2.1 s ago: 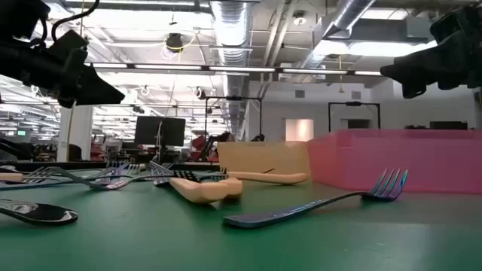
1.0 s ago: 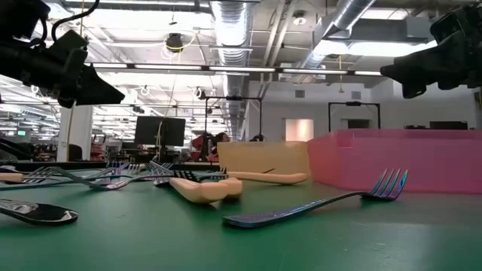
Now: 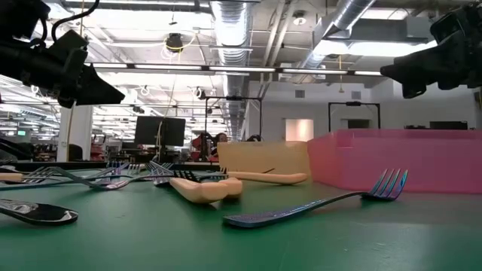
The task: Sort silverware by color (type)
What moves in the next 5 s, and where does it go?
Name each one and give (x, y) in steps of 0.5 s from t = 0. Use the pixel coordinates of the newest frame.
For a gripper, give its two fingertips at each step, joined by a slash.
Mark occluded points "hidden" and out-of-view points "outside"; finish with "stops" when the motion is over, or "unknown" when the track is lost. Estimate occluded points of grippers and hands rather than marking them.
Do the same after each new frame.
robot's left gripper: (120, 103)/(124, 100) (120, 103)/(124, 100) (120, 104)/(124, 100) (123, 97)/(127, 91) (123, 96)/(127, 89) (123, 89)/(128, 82) (131, 50)/(134, 40) (162, 50)/(171, 47) (157, 100)/(166, 100) (150, 116)/(159, 116) (154, 114)/(161, 115)
robot's right gripper: (393, 68)/(381, 76) (393, 68)/(381, 76) (392, 70)/(380, 72) (392, 31)/(380, 43) (393, 25)/(381, 38) (384, 35)/(376, 47) (378, 33)/(375, 45) (375, 45)/(374, 56) (371, 63)/(374, 71) (344, 48)/(350, 52) (285, 60)/(283, 65)

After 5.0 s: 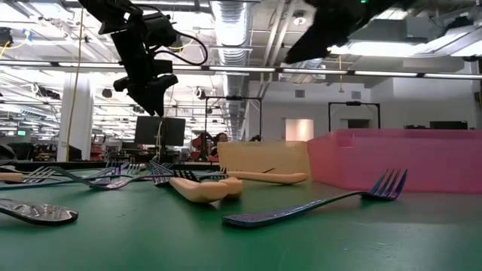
orange-handled fork: (238, 176) (238, 176) (238, 176) (238, 176) (238, 176) (233, 176) (236, 175) (238, 169) (233, 147) (239, 111) (263, 116)
iridescent metal fork: (136, 178) (136, 178) (136, 178) (136, 178) (136, 178) (136, 178) (142, 179) (155, 179) (160, 178) stops
robot's left gripper: (154, 114)/(161, 115) (161, 83)/(167, 82) (154, 59)/(161, 55) stops
robot's right gripper: (285, 60)/(283, 65) (259, 86)/(250, 92) (270, 147)/(256, 151) (266, 165)/(253, 166) (263, 177)/(253, 175) (262, 193)/(253, 189) (262, 193)/(258, 191) (256, 184)/(255, 183) (246, 152)/(245, 152) (246, 110)/(246, 111) (274, 120)/(273, 119)

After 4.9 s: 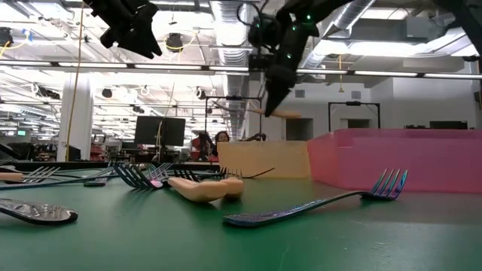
orange-handled fork: (260, 111) (276, 132) (279, 143) hidden hidden hidden hidden hidden hidden hidden hidden
robot's right gripper: (268, 116)/(268, 116) (283, 136)/(281, 135) (285, 146)/(282, 145) (280, 146)/(278, 145) (285, 153)/(284, 151) (289, 164)/(287, 162) (293, 167)/(291, 166) (293, 168)/(291, 166) (292, 167)/(288, 164) (276, 141)/(274, 139) (246, 112)/(247, 112)

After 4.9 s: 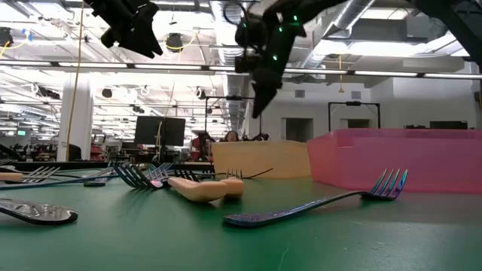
robot's right gripper: (251, 116)/(252, 116) (228, 98)/(227, 100) (212, 90)/(213, 92) (207, 93)/(211, 95) (213, 126)/(216, 125) (210, 137)/(213, 135) (209, 164)/(210, 158) (213, 168)/(214, 161) (214, 166)/(215, 164) (213, 165)/(213, 165) (195, 149)/(195, 149)

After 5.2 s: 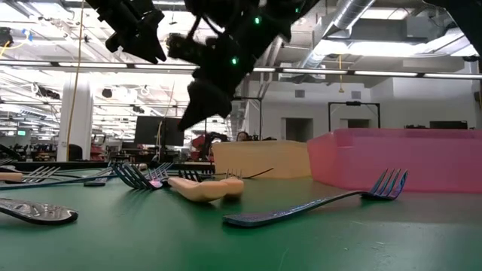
robot's right gripper: (183, 128)/(183, 127) (197, 137)/(205, 136) (195, 137)/(205, 136) (200, 129)/(201, 127) (211, 151)/(211, 151) (214, 157)/(214, 157) (212, 173)/(212, 173) (199, 150)/(199, 149) (205, 147)/(205, 147) (205, 161)/(205, 161) (210, 165)/(210, 165)

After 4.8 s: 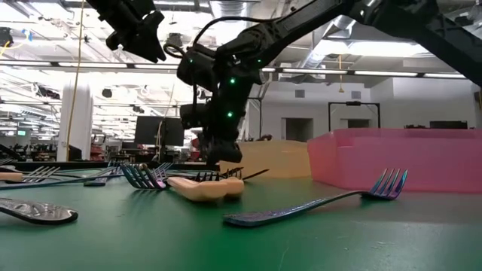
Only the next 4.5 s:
robot's right gripper: (210, 165)/(210, 164) (203, 169)/(203, 168) (208, 164)/(208, 164) (190, 168)/(190, 168) (228, 129)/(228, 129) (228, 129)/(228, 129) (186, 113)/(186, 113) (210, 158)/(211, 158) (211, 178)/(213, 178) (217, 185)/(219, 185)

